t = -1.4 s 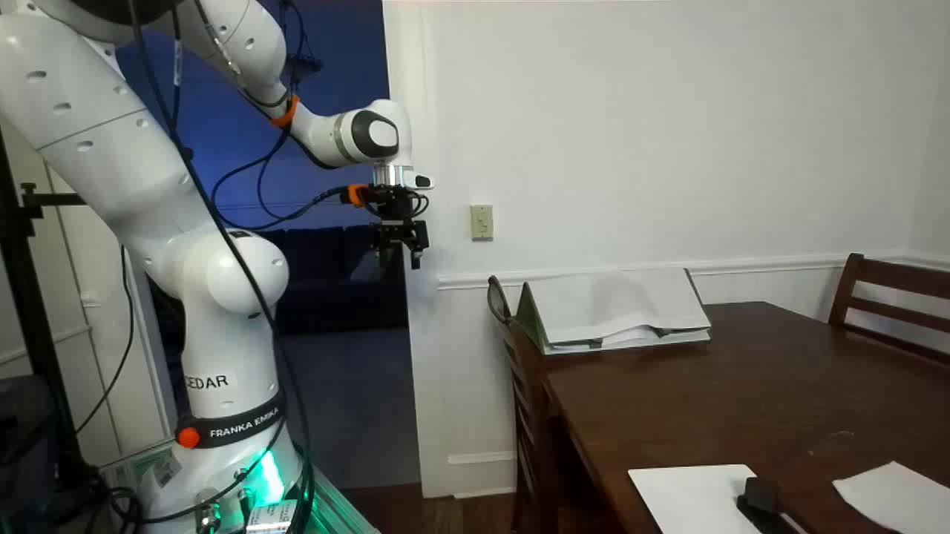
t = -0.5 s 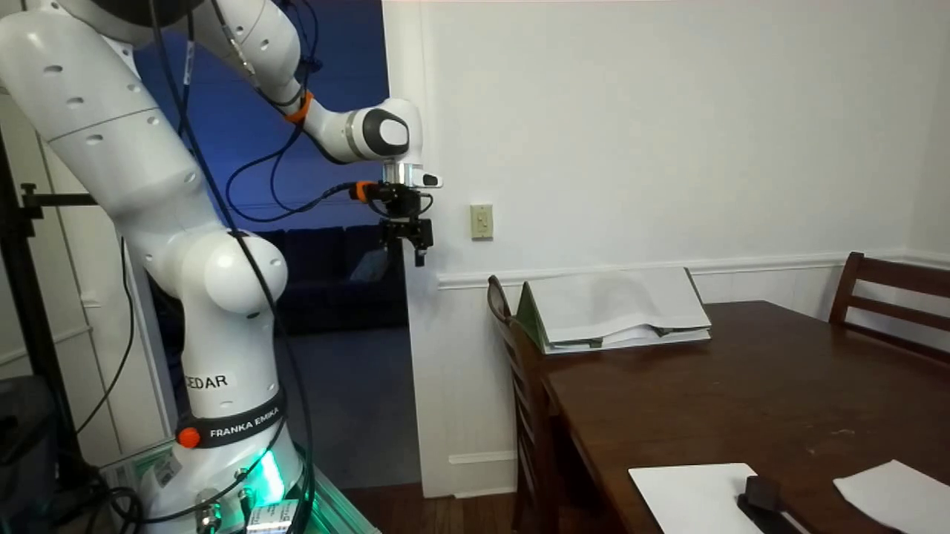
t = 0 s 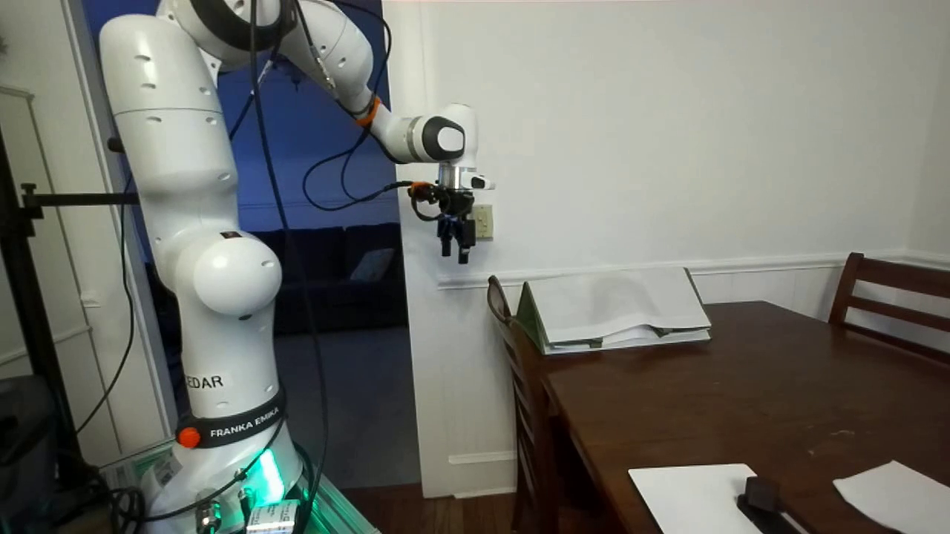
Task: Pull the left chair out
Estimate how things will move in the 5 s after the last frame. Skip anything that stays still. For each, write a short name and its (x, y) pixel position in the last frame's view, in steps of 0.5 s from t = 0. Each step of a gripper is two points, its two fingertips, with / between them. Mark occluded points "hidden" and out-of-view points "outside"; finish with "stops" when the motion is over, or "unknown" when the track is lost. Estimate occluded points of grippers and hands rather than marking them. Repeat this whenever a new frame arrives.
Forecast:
dark wooden slat-back chair: (540, 424) (540, 424) (540, 424) (540, 424) (540, 424) (540, 424) (540, 424) (540, 424) (536, 425) (523, 427) (515, 429)
gripper: (464, 264)/(448, 257) (488, 277)/(481, 272) (501, 293)/(501, 293) (513, 307)/(513, 307) (512, 311)/(511, 311) (512, 320)/(512, 320) (514, 328)/(514, 328) (512, 332)/(512, 332) (507, 333)/(507, 333) (491, 333)/(491, 333) (489, 329)/(488, 329)

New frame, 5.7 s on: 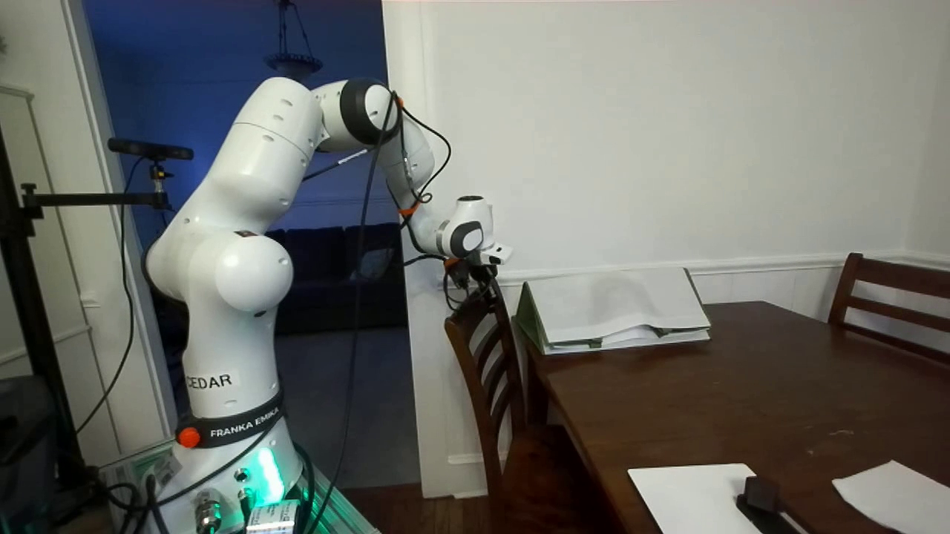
dark wooden slat-back chair: (515, 429) (515, 429) (509, 430) (506, 430) (506, 430) (505, 430) (502, 432) (497, 434) (492, 435) (489, 435) (483, 436)
gripper: (492, 312)/(492, 311) (490, 312)/(490, 312) (476, 315)/(476, 314) (469, 319)/(469, 319) (470, 323)/(470, 323) (467, 330)/(467, 330) (457, 334)/(457, 334) (441, 336)/(441, 336) (434, 338)/(434, 338) (427, 338)/(427, 338) (416, 341)/(416, 340)

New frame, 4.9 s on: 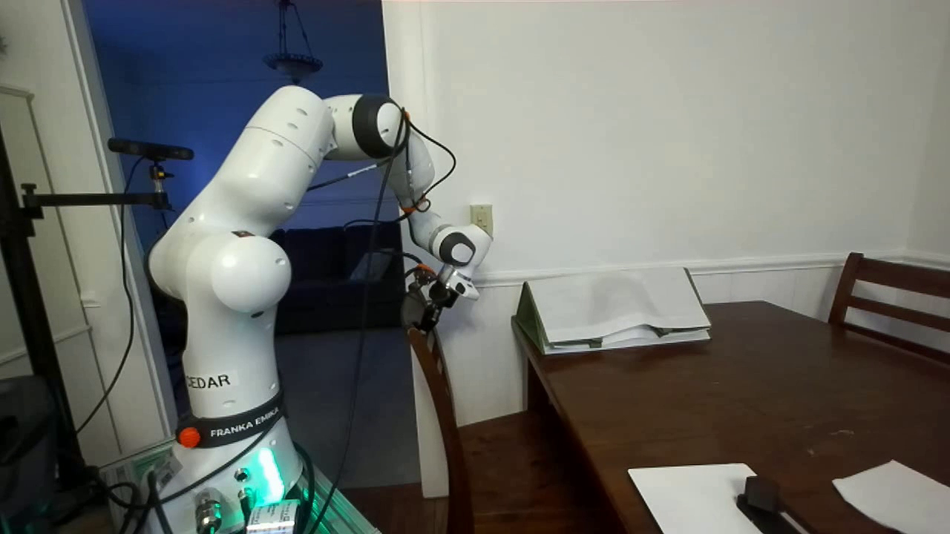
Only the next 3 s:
gripper: (418, 340)/(418, 340) (408, 341)/(408, 341) (401, 341)/(401, 341) (405, 341)/(405, 341) (440, 331)/(440, 330) (446, 292)/(444, 287) (446, 255)/(442, 249)

